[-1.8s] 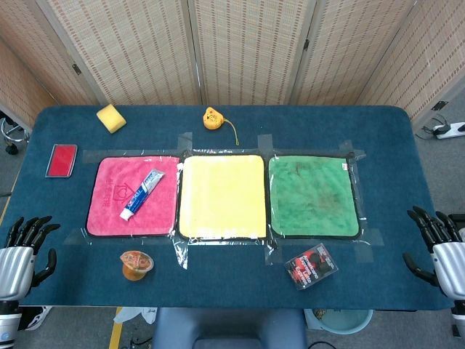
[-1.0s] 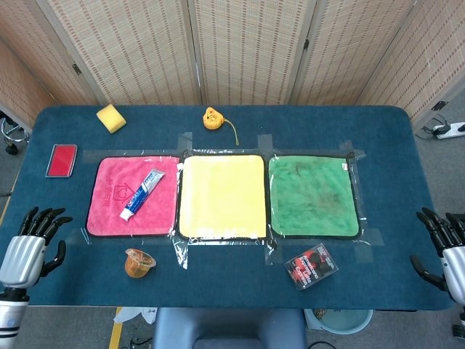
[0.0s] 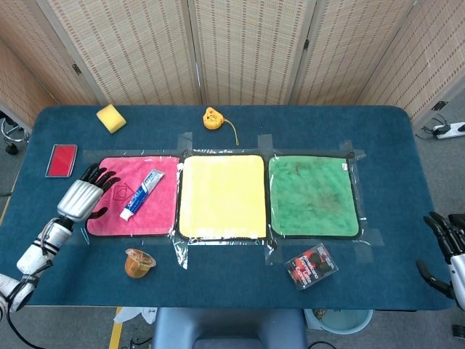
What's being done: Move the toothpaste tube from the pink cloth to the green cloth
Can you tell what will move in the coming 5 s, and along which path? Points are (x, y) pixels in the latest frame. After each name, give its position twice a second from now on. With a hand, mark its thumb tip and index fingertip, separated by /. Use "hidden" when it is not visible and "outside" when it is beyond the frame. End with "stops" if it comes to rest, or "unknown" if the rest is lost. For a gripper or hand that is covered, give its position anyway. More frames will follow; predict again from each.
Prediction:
blue and white toothpaste tube: (143, 194) (143, 194) (143, 194) (147, 194) (153, 193) (158, 193) (158, 193) (160, 193) (176, 192) (196, 197) (203, 201)
left robot hand: (107, 208)/(120, 179) (108, 205)/(124, 176) (116, 204)/(134, 176) (134, 205)/(152, 178) (158, 206)/(176, 181) (171, 206)/(190, 179) (152, 202)/(170, 174) (147, 197)/(162, 171) (169, 197)/(184, 171) (196, 202)/(214, 178) (189, 202)/(206, 178)
right robot hand: (418, 260)/(424, 217) (420, 261)/(426, 217) (419, 261)/(425, 217) (422, 262)/(428, 219) (426, 264)/(433, 220) (429, 264)/(437, 221) (429, 264)/(439, 221) (431, 265)/(441, 222) (435, 266)/(446, 223) stops

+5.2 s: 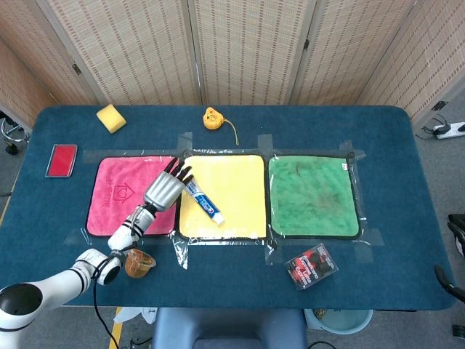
blue and white toothpaste tube: (203, 201) (203, 201) (208, 202) (215, 204) (215, 204) (215, 204) (215, 204) (215, 204) (215, 204) (215, 203) (224, 198)
left robot hand: (177, 200)/(193, 176) (189, 205)/(206, 183) (208, 206)/(227, 183) (221, 207)/(241, 179) (177, 185)/(189, 156) (121, 186)/(126, 155) (86, 208)/(88, 176) (72, 221)/(75, 189) (67, 226)/(69, 194) (61, 230)/(62, 198) (59, 232)/(60, 200)
right robot hand: (437, 266)/(448, 223) (439, 268)/(450, 225) (441, 270)/(453, 226) (440, 268)/(452, 225) (416, 262)/(418, 220) (371, 255)/(357, 217) (314, 245)/(291, 219) (260, 234)/(237, 217) (228, 228)/(209, 217) (216, 225)/(199, 216) (227, 218)/(212, 207)

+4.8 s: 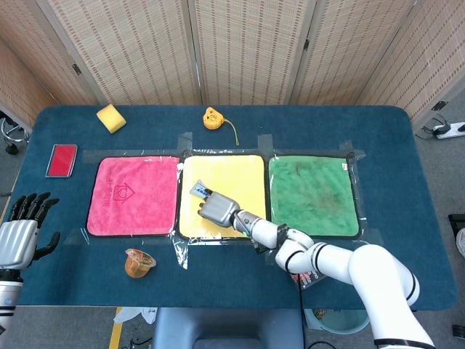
blue and white toothpaste tube: (215, 201) (237, 192) (251, 186) (251, 186) (259, 184) (265, 181) (266, 180) (266, 181) (275, 187) (290, 197) (296, 201)
left robot hand: (58, 233)/(59, 200) (60, 232)/(62, 199) (60, 233)/(61, 200) (56, 236)/(57, 203) (58, 237)/(59, 204) (60, 236)/(62, 204) (57, 238)/(58, 205) (52, 240)/(52, 207) (52, 241)/(52, 208) (56, 241)/(56, 208) (58, 241)/(58, 208)
right robot hand: (215, 222)/(199, 212) (245, 212)/(232, 199) (257, 204)/(244, 190) (249, 201)/(234, 188) (262, 202)/(248, 188) (277, 200)/(263, 185) (271, 193)/(256, 177) (258, 188)/(244, 173) (268, 191)/(255, 177) (292, 199)/(279, 185) (296, 211)/(279, 197)

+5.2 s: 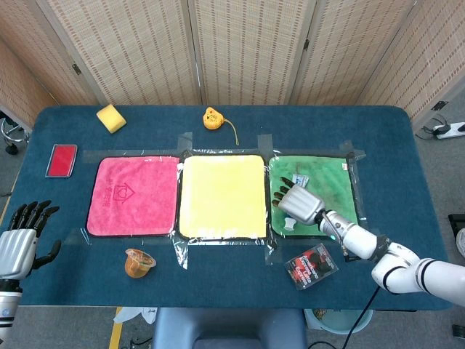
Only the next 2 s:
blue and white toothpaste tube: (296, 201) (296, 201) (299, 194) stops
right robot hand: (291, 217)/(272, 203) (292, 238)/(274, 226) (310, 229)/(294, 218) (327, 221)/(309, 208) (365, 220)/(347, 198)

